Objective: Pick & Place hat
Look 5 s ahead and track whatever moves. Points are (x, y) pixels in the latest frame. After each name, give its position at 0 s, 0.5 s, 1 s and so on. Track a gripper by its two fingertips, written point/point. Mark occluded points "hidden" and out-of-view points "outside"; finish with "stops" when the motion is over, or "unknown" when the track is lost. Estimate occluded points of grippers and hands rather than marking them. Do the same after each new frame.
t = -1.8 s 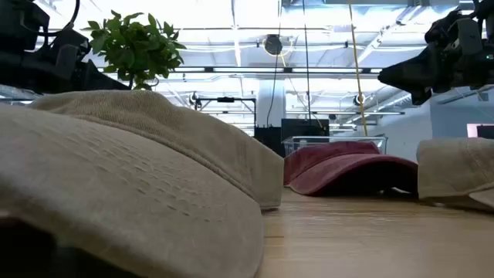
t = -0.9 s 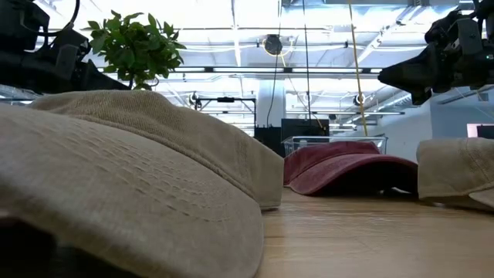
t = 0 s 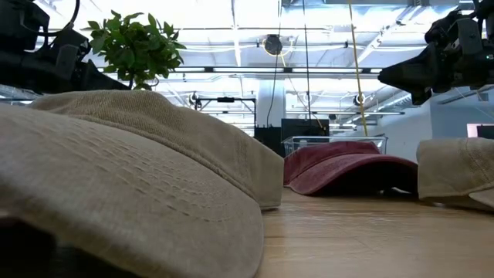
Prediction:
robot's left gripper: (134, 96)/(134, 91) (134, 96)/(134, 91) (134, 96)/(134, 91) (135, 94)/(134, 92) (136, 71)/(136, 59) (136, 55)/(132, 41) (131, 29)/(123, 14) (150, 34)/(144, 24) (163, 32)/(155, 19) (175, 52)/(166, 41) (198, 84)/(191, 76)
robot's right gripper: (381, 88)/(380, 91) (381, 88)/(380, 91) (380, 72)/(378, 76) (378, 69)/(377, 74) (373, 79)/(372, 83) (371, 75)/(370, 79) (371, 76)/(370, 80) (365, 87)/(365, 91) (357, 66)/(355, 74) (355, 75)/(354, 82) (354, 76)/(353, 82)

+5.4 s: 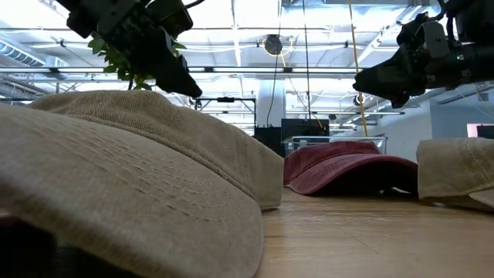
grey baseball cap: hidden hidden hidden hidden hidden hidden hidden (230, 94) (249, 66) (274, 73) (297, 85)
robot's left gripper: (201, 95)/(194, 86) (201, 116)/(194, 110) (202, 126)/(196, 121) (197, 137)/(191, 133) (194, 163)/(188, 162) (190, 159)/(188, 158) (200, 110)/(199, 110) (216, 72)/(215, 72) (237, 35)/(237, 35) (268, 50)/(268, 49) (298, 61)/(298, 61)
robot's right gripper: (355, 76)/(353, 82) (355, 76)/(353, 82) (355, 77)/(353, 83) (355, 77)/(353, 83) (355, 78)/(354, 84) (355, 78)/(354, 84) (353, 68)/(352, 75) (357, 32)/(353, 41) (355, 19)/(351, 27) (341, 27)/(339, 35) (349, 17)/(343, 25)

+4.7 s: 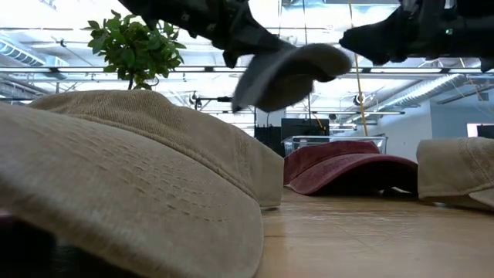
grey baseball cap: (289, 76) (303, 91) (314, 102) (316, 101) (317, 100) (318, 100) (316, 103) (314, 103) (314, 103) (313, 100) (317, 95)
robot's left gripper: (281, 46)/(281, 46) (309, 59)/(309, 59) (311, 63)/(311, 62) (308, 66)/(308, 66) (308, 67)/(308, 66) (307, 68)/(307, 68) (307, 70)/(307, 69) (307, 70)/(307, 69) (307, 70)/(307, 69) (307, 69)/(308, 63) (277, 29)/(277, 17)
robot's right gripper: (343, 33)/(339, 39) (343, 27)/(337, 36) (320, 23)/(314, 33) (309, 63)/(305, 70) (314, 55)/(308, 66) (315, 67)/(310, 78) (314, 76)/(311, 79) (314, 78)/(313, 79) (314, 79)/(313, 79) (313, 73)/(313, 73) (319, 69)/(319, 69)

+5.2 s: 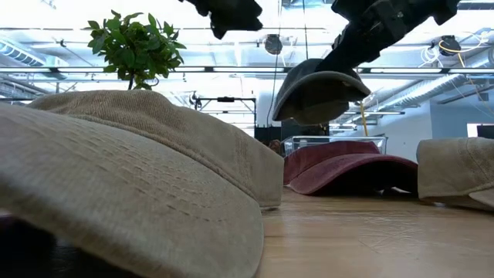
grey baseball cap: (319, 93) (320, 84) (322, 90) (327, 112) (327, 125) (327, 130) (328, 135) (330, 138) (332, 140) stops
robot's left gripper: (263, 24)/(262, 12) (236, 37)/(234, 28) (226, 36)/(223, 28) (227, 35)/(225, 27) (226, 34)/(224, 24) (223, 27)/(223, 15) (219, 19)/(220, 7) stops
robot's right gripper: (318, 70)/(318, 70) (318, 64)/(318, 64) (323, 69)/(323, 69) (325, 91)/(325, 91) (325, 104)/(325, 104) (327, 110)/(327, 110) (330, 116)/(330, 116) (330, 110)/(330, 110) (332, 117)/(332, 118) (330, 115)/(330, 120) (321, 81)/(320, 86)

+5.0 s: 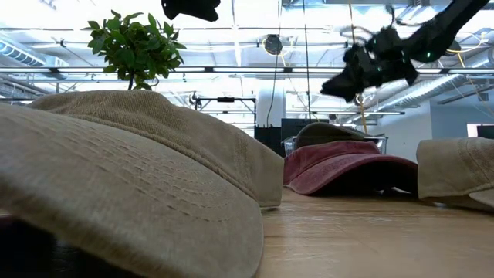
grey baseball cap: (333, 143) (333, 143) (333, 143) (333, 142) (332, 139) (334, 133) (341, 127) (342, 132) (343, 136) stops
robot's right gripper: (321, 81)/(320, 86) (306, 98)/(307, 97) (314, 127)/(317, 119) (316, 127)/(318, 120) (319, 117)/(319, 116) (323, 100)/(323, 100) (342, 94)/(342, 94) (347, 103)/(348, 103) (349, 117)/(350, 115) (342, 105)/(346, 101) (348, 118)/(349, 115)

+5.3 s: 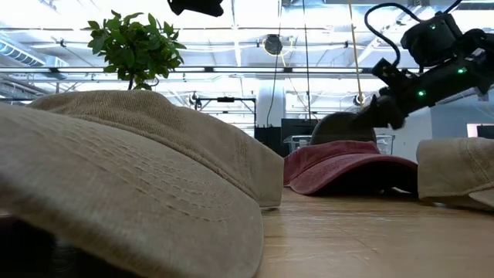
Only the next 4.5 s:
robot's left gripper: (224, 13)/(223, 2) (224, 13)/(224, 1) (225, 12)/outside (226, 12)/(225, 0) (226, 12)/outside (226, 11)/outside (226, 11)/(225, 0) (225, 13)/(224, 1) (217, 22)/(215, 12) (197, 37)/(192, 29)
robot's right gripper: (349, 121)/(350, 119) (366, 135)/(368, 135) (372, 142)/(375, 142) (360, 142)/(363, 142) (344, 136)/(346, 137) (336, 139)/(339, 140) (327, 145)/(330, 146) (320, 146)/(322, 147) (324, 116)/(325, 118) (327, 102)/(326, 104)

